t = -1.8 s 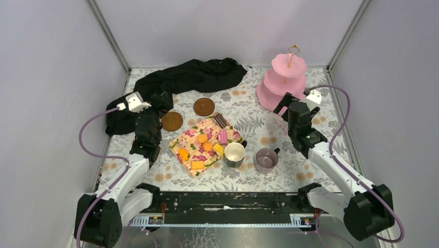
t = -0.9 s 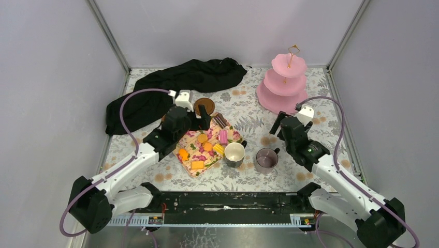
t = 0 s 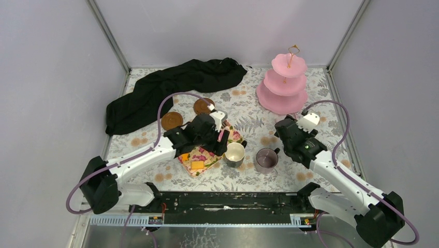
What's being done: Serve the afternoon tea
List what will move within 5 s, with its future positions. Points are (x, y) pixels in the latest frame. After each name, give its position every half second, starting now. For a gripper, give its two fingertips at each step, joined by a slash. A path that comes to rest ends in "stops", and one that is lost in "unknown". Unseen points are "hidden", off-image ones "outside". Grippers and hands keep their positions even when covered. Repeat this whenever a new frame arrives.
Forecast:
dark mug with cream interior: (235, 154) (235, 154) (234, 154) (233, 153) (229, 136) (205, 105) (172, 102) (167, 108) (166, 109) (167, 111) (168, 112)
robot's left gripper: (213, 142)/(227, 150) (214, 143)/(228, 151) (221, 144)/(230, 149) (227, 148)/(227, 148) (230, 133)/(230, 133) (187, 100)/(188, 100) (160, 105)/(160, 105) (159, 113)/(159, 113) (156, 114)/(156, 114) (158, 117)/(159, 116) (159, 118)/(159, 118)

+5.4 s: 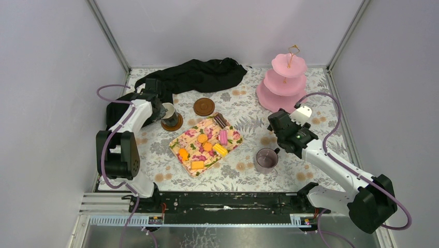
robot's left gripper: (159, 118)/(160, 117) (156, 116)/(165, 109) (152, 108)/(163, 97) (190, 113)/(205, 108) (227, 134)/(245, 137) (243, 142)/(260, 148) (230, 143)/(246, 146) (241, 134)/(257, 137) (243, 146)/(258, 152) (251, 150)/(260, 155) (258, 152)/(259, 153)
robot's right gripper: (276, 123)/(292, 133) (276, 123)/(292, 133) (276, 124)/(293, 134) (277, 118)/(293, 128) (279, 115)/(296, 126) (288, 119)/(305, 132) (295, 122)/(312, 135) (295, 113)/(315, 124) stops

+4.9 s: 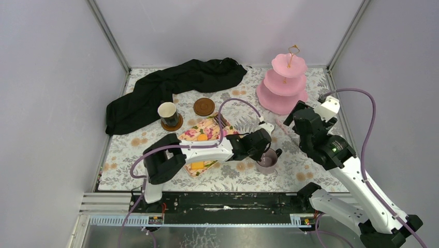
mauve mug: (267, 160) (258, 140) (233, 100) (217, 96) (206, 98) (204, 100) stops
robot's left gripper: (258, 153)/(260, 153) (250, 140)/(251, 141) (215, 92)/(216, 92) (202, 94)/(203, 94) (195, 98)/(196, 97) (192, 100)/(193, 99) (192, 102)/(193, 101) (193, 101)/(194, 101) (192, 100)/(193, 100) (190, 101)/(197, 98) (188, 91)/(198, 87)

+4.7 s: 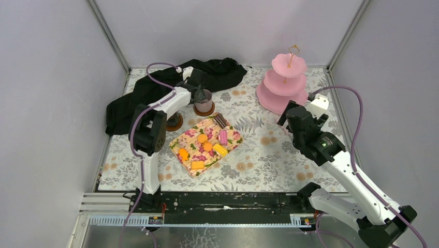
pink-tipped metal tongs: (292, 133) hidden hidden (292, 133) (292, 133) (290, 133) (284, 138) (268, 145) (260, 148) stops
robot's left gripper: (189, 101)/(197, 97) (190, 84)/(200, 79) (209, 96)/(221, 93) (215, 113)/(227, 112) (216, 116)/(228, 115) (217, 116)/(229, 116) (215, 116)/(226, 116) (209, 118)/(220, 118) (205, 121)/(218, 120) (202, 121)/(220, 120) (199, 121)/(217, 119)
robot's right gripper: (285, 114)/(306, 123) (282, 117)/(303, 124) (274, 125)/(295, 127) (274, 128)/(293, 129) (273, 128)/(291, 129) (273, 130)/(284, 130) (273, 133)/(277, 133) (258, 141)/(260, 141) (250, 144)/(257, 143) (249, 137)/(262, 135) (255, 113)/(275, 115)

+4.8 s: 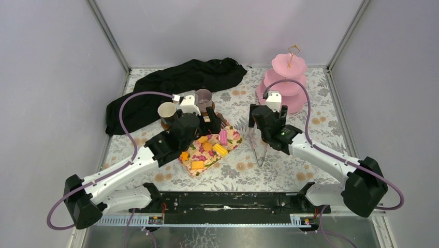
pink three-tier cake stand: (283, 84) (283, 84) (283, 84) (283, 84) (283, 84) (283, 84) (282, 83) (279, 85) (270, 91) (263, 94) (261, 96)
robot's left gripper: (200, 120)/(220, 119) (196, 120)/(214, 117) (195, 121)/(213, 118) (192, 121)/(210, 119) (191, 123)/(209, 121) (191, 124)/(208, 122) (191, 123)/(208, 122) (189, 121)/(206, 119) (187, 120)/(204, 117) stops
robot's right gripper: (255, 116)/(275, 118) (261, 113)/(281, 119) (276, 103)/(288, 116) (274, 96)/(282, 108) (277, 89)/(282, 101) (278, 89)/(282, 99) (278, 89)/(279, 90) (276, 93)/(276, 93) (270, 98)/(270, 99) (259, 104)/(259, 104) (258, 107)/(258, 108)

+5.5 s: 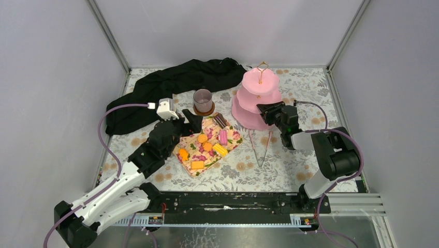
pink-tipped metal tongs: (260, 147) (260, 147) (260, 147) (260, 147) (260, 147) (260, 147) (260, 147) (261, 147) (261, 148) (259, 151) (259, 157)
robot's right gripper: (258, 105)/(258, 109) (258, 101)/(261, 109) (255, 108)/(266, 116) (252, 126)/(268, 131) (256, 143)/(274, 147) (255, 148)/(274, 151) (254, 147)/(270, 150) (255, 147)/(270, 150) (255, 147)/(269, 150) (254, 151)/(264, 152) (255, 157)/(263, 158)

